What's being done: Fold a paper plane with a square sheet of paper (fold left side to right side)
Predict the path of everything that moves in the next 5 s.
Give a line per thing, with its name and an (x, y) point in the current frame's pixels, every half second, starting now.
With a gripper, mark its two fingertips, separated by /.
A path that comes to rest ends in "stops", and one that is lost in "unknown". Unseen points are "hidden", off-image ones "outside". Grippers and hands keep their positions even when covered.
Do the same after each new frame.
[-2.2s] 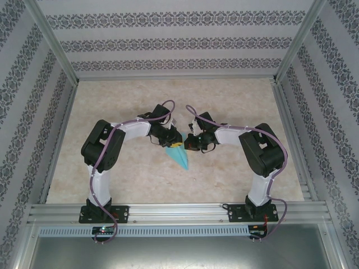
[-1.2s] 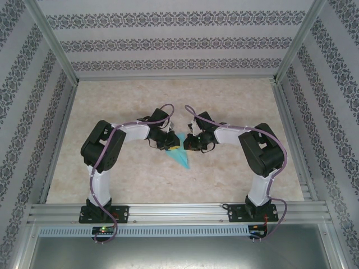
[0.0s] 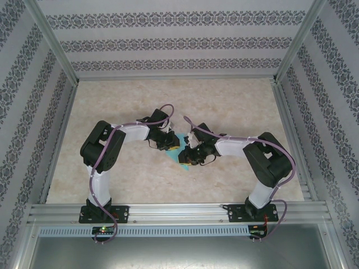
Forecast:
robot's left gripper: (177, 149)/(179, 148) (177, 149)/(179, 148) (177, 149)/(179, 148) (177, 149)/(179, 148) (177, 149)/(179, 148) (177, 149)/(179, 148) (177, 149)/(179, 148) (176, 147)/(179, 146) (168, 134)/(170, 133) (162, 125)/(164, 124) (181, 154)/(182, 153)
robot's right gripper: (179, 163)/(181, 164) (180, 165)/(183, 165) (180, 166)/(183, 166) (180, 167)/(183, 167) (183, 171)/(186, 172) (185, 169)/(186, 169) (185, 165)/(185, 165) stops

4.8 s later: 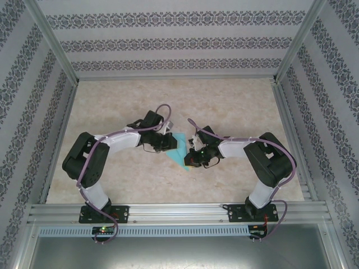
light blue folded paper: (178, 149) (178, 149) (178, 150) (178, 150) (178, 150) (179, 149) (179, 149) (179, 146) (179, 130) (178, 110) (177, 109)
robot's left gripper: (176, 148)/(177, 147) (182, 158)/(183, 157) (183, 158)/(183, 158) (180, 146)/(181, 146) (172, 134)/(175, 133) (161, 120)/(166, 119) (170, 144)/(175, 141) (179, 141)/(180, 140) (174, 112)/(175, 112) (175, 99)/(176, 99) (175, 98)/(175, 98)
robot's right gripper: (185, 166)/(185, 166) (185, 166)/(185, 166) (185, 166)/(185, 166) (186, 166)/(186, 166) (186, 166)/(186, 166) (189, 143)/(198, 144) (205, 135)/(216, 141) (206, 133)/(217, 139) (200, 128)/(207, 135) (182, 122)/(185, 128) (180, 117)/(179, 121)

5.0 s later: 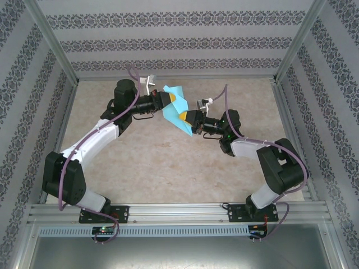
light blue folded paper: (177, 109) (177, 110) (181, 117) (187, 127) (186, 141) (186, 149) stops
robot's left gripper: (175, 98)/(175, 98) (175, 101)/(175, 100) (165, 110)/(172, 107) (132, 105)/(145, 104) (116, 111)/(132, 108) (118, 113)/(134, 110) (134, 121)/(149, 117) (165, 138)/(175, 134) (179, 146)/(184, 144) (181, 141)/(181, 141) (180, 143)/(180, 142)
robot's right gripper: (180, 117)/(179, 121) (181, 117)/(181, 119) (186, 123)/(187, 124) (190, 132)/(192, 132) (192, 143)/(193, 141) (184, 159)/(188, 149) (179, 165)/(193, 151) (206, 140)/(224, 140) (213, 138)/(227, 144) (201, 141)/(210, 145) (193, 137)/(200, 140)

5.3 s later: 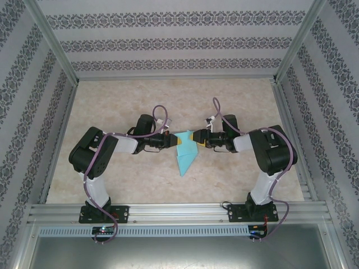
robot's left gripper: (181, 143)/(181, 143) (181, 143)/(181, 143) (179, 141)/(182, 140) (169, 131)/(180, 136) (180, 159)/(191, 166) (182, 160)/(193, 167) (182, 161)/(188, 165) (184, 163)/(186, 164) (185, 164)/(186, 165) (185, 159)/(185, 160) (187, 159)/(187, 159)
robot's right gripper: (190, 138)/(194, 141) (190, 138)/(192, 140) (192, 140)/(192, 141) (194, 142)/(194, 142) (191, 141)/(191, 141) (190, 143)/(191, 144) (190, 143)/(190, 144) (190, 143)/(191, 144) (194, 135)/(200, 139) (210, 137)/(217, 143) (201, 147)/(209, 151)

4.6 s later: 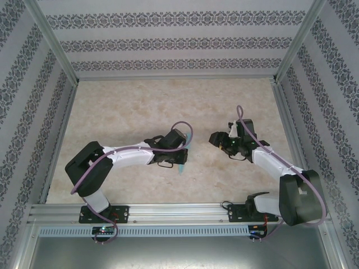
robot's left gripper: (185, 159)/(185, 159) (188, 159)/(188, 158) (183, 157)/(183, 157) (184, 157)/(184, 157) (184, 156)/(184, 156) (184, 155)/(184, 155) (183, 156)/(185, 155) (175, 150)/(179, 147) (174, 150)/(178, 146) (177, 150)/(180, 147) (179, 146)/(181, 145)
robot's right gripper: (209, 140)/(217, 146) (200, 148)/(208, 152) (192, 147)/(201, 151) (188, 145)/(195, 149) (183, 142)/(188, 145) stops

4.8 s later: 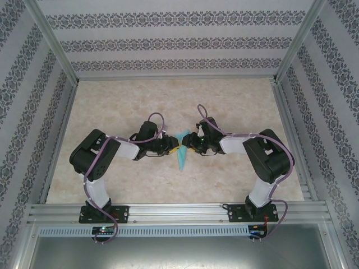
robot's right gripper: (182, 144)/(188, 147) (182, 143)/(188, 147) (183, 133)/(194, 142) (178, 129)/(190, 139) (177, 130)/(189, 139) (176, 130)/(188, 139) (174, 130)/(187, 139) (173, 133)/(188, 140) stops

